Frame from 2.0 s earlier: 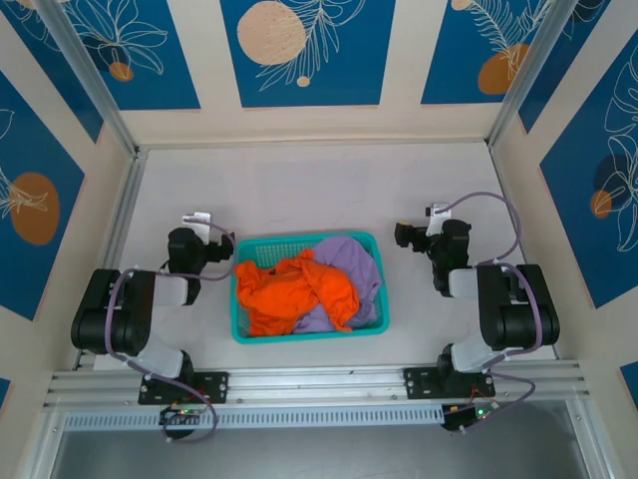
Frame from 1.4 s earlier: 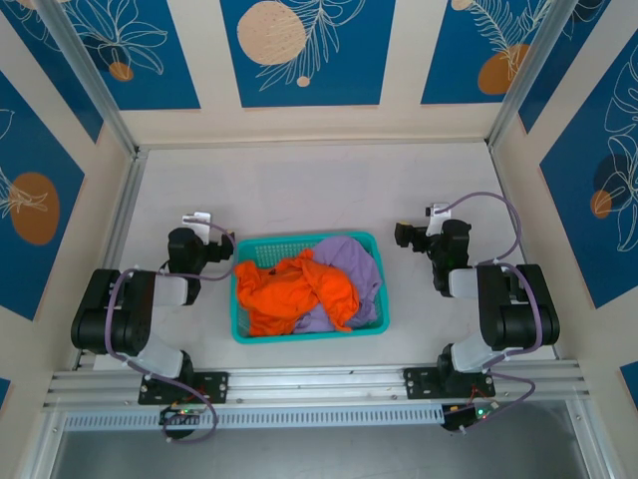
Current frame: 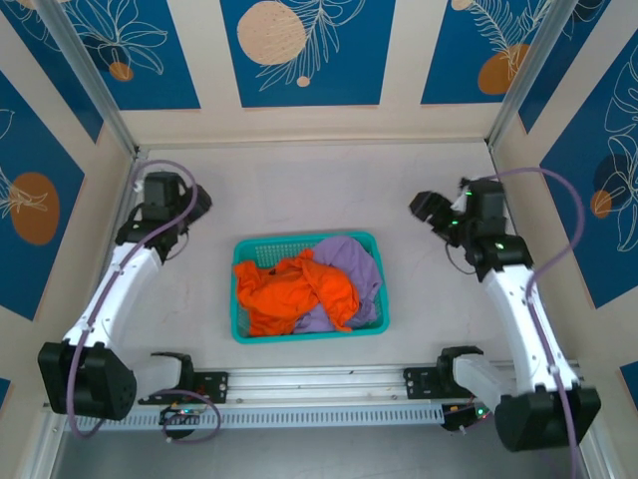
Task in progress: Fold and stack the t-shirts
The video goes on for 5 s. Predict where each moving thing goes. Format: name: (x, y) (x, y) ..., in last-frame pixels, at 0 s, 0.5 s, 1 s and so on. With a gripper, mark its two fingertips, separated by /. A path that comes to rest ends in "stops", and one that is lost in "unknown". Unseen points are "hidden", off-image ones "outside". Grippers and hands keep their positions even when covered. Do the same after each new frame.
teal plastic basket: (309, 287) (309, 287) (307, 267) (359, 209) (385, 185) (387, 185) (387, 185) (387, 185) (387, 185) (390, 184) (416, 177)
orange t-shirt: (294, 292) (294, 292) (295, 272) (347, 209) (372, 184) (373, 184) (374, 179) (332, 170) (274, 251) (265, 278) (265, 278)
purple t-shirt: (342, 281) (342, 281) (340, 265) (390, 209) (412, 183) (413, 183) (412, 183) (405, 183) (401, 181) (406, 181) (431, 174)
robot's left gripper: (178, 213)/(200, 196) (207, 294)/(230, 283) (231, 283)/(256, 272) (224, 265)/(257, 252) (220, 265)/(253, 253) (248, 256)/(279, 244) (259, 245)/(288, 235) (209, 222)/(247, 209) (150, 243)/(189, 226) (212, 287)/(248, 277) (228, 289)/(256, 281)
robot's right gripper: (416, 202)/(435, 217) (381, 271)/(394, 278) (376, 261)/(382, 263) (424, 206)/(429, 208) (459, 151)/(481, 162) (374, 170)/(397, 178) (379, 168)/(380, 169) (333, 123)/(334, 123) (300, 197)/(322, 201) (309, 197)/(328, 198) (349, 209)/(354, 208)

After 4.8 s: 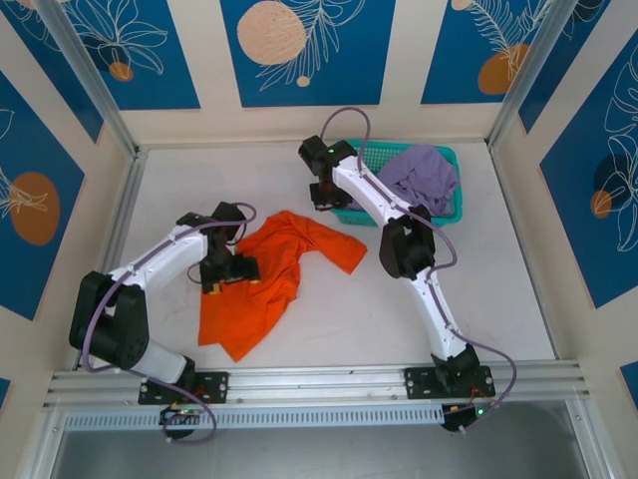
teal plastic basket: (395, 184) (449, 167) (451, 162) (453, 157) stops
orange t-shirt: (265, 278) (265, 278) (265, 278) (265, 278) (265, 278) (265, 278) (265, 278) (268, 274) (272, 270) (277, 270) (284, 273)
purple t-shirt: (413, 181) (460, 164) (460, 160) stops
robot's left gripper: (222, 290)/(252, 282) (234, 289)/(258, 282) (236, 299)/(264, 292) (226, 293)/(262, 286) (195, 323)/(231, 310) (199, 344)/(222, 327) (209, 337)/(218, 330) (206, 319)/(206, 319) (209, 294)/(212, 293) (192, 289)/(224, 278) (188, 307)/(208, 292)
robot's right gripper: (330, 208)/(334, 207) (380, 193)/(385, 192) (388, 178)/(397, 176) (356, 141)/(381, 139) (330, 268)/(352, 269) (338, 273)/(358, 276) (346, 275)/(353, 276) (350, 266)/(351, 267) (356, 244)/(357, 244) (384, 243)/(385, 244) (405, 244)/(406, 244)

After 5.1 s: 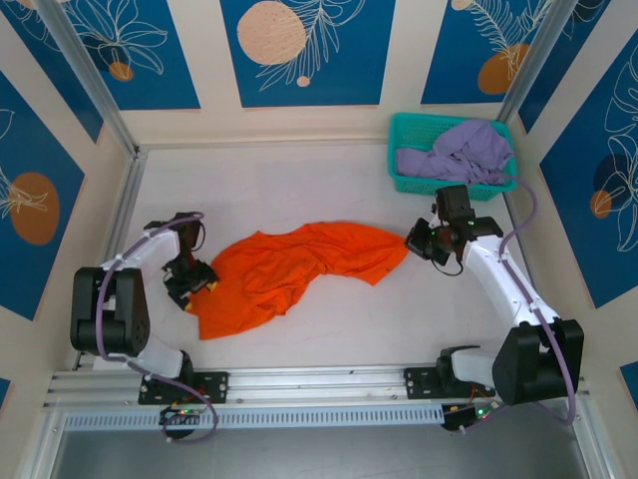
orange t-shirt: (285, 273) (288, 273) (289, 273) (289, 273) (286, 269) (284, 201) (286, 210) (287, 220) (289, 230) stops
robot's left gripper: (191, 306)/(209, 291) (185, 295)/(198, 282) (187, 302)/(197, 292) (193, 298)/(194, 297) (193, 244)/(193, 244) (192, 87)/(192, 87) (126, 31)/(126, 31) (162, 102)/(184, 88) (170, 218)/(202, 196) (213, 284)/(245, 270) (249, 218)/(280, 210)
robot's right gripper: (410, 246)/(411, 246) (422, 249)/(423, 249) (422, 248)/(423, 249) (422, 248)/(423, 248) (419, 230)/(419, 231) (420, 143)/(421, 144) (448, 92)/(448, 92) (389, 75)/(399, 82) (373, 195)/(396, 209) (366, 279)/(388, 290) (366, 294)/(370, 296)

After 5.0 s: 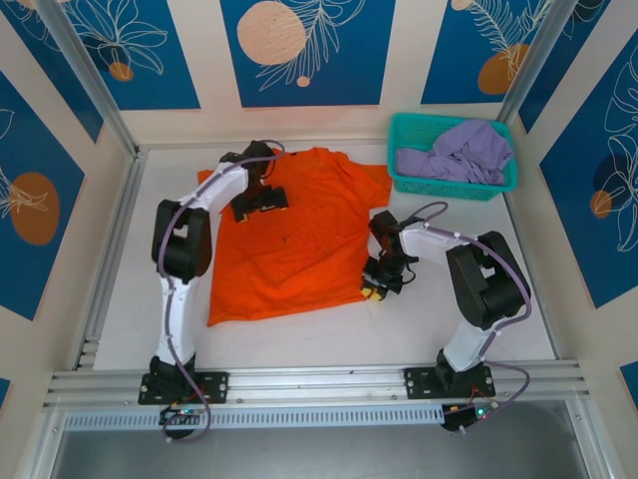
orange t-shirt: (289, 230) (278, 236) (272, 244) (271, 247) (270, 247) (269, 247) (265, 236) stops
robot's left gripper: (249, 218)/(279, 209) (224, 247)/(252, 236) (225, 291)/(252, 267) (242, 197)/(274, 187) (273, 185)/(302, 186) (284, 185)/(289, 185) (209, 174)/(209, 174) (183, 178)/(212, 163) (173, 281)/(196, 267) (179, 331)/(199, 316) (168, 346)/(185, 326)
robot's right gripper: (366, 294)/(371, 297) (362, 220)/(363, 220) (363, 193)/(366, 194) (372, 197)/(394, 210) (343, 289)/(361, 296) (335, 307)/(338, 308) (368, 282)/(369, 283) (366, 251)/(386, 261) (384, 294)/(397, 305) (380, 286)/(386, 296) (385, 284)/(389, 302)

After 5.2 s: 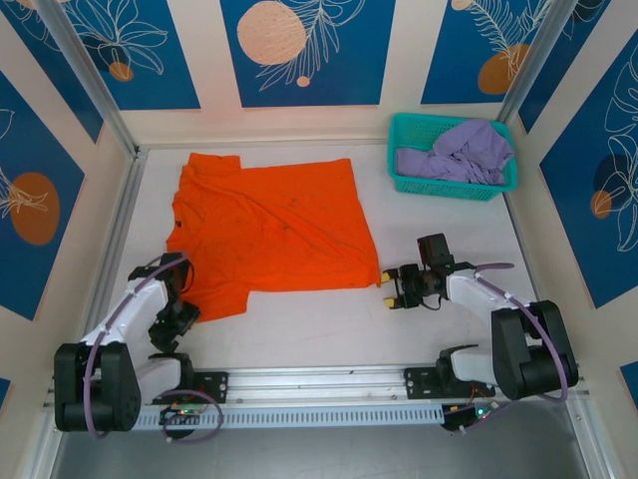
robot's left gripper: (173, 348)/(188, 329) (181, 340)/(191, 326) (186, 328)/(186, 328) (180, 325)/(181, 325) (180, 324)/(189, 312) (187, 318)/(187, 317) stops
robot's right gripper: (384, 281)/(387, 298) (382, 277)/(383, 291) (380, 273)/(380, 276) (382, 277)/(384, 291) (377, 273)/(378, 288) (375, 271)/(375, 283) (375, 279)/(375, 297) (370, 271)/(372, 288) (365, 274)/(368, 287) (364, 275)/(367, 283) (366, 272)/(371, 282)

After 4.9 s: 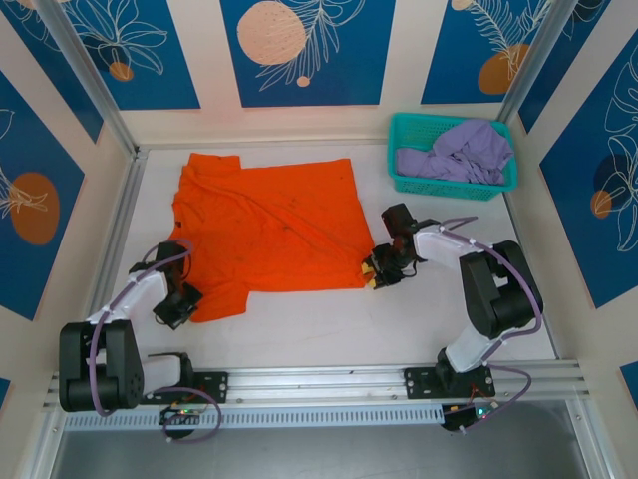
orange t-shirt: (264, 233) (264, 233) (264, 233) (264, 233) (264, 233) (267, 235) (273, 239) (278, 243) (285, 246) (286, 236) (287, 229)
robot's left gripper: (188, 317)/(188, 317) (188, 316)/(188, 316) (188, 316)/(188, 316) (188, 316)/(188, 316) (188, 316)/(188, 316) (186, 316)/(186, 316) (186, 315)/(186, 315) (184, 315)/(184, 315) (184, 309)/(184, 309) (177, 278)/(177, 278) (197, 239)/(197, 239)
robot's right gripper: (366, 273)/(371, 283) (364, 271)/(369, 280) (362, 267)/(367, 274) (359, 269)/(362, 275) (364, 271)/(365, 272) (382, 288)/(383, 289) (392, 290)/(394, 292) (398, 292)/(400, 295) (414, 291)/(415, 291) (415, 277)/(415, 278) (405, 248)/(406, 249)

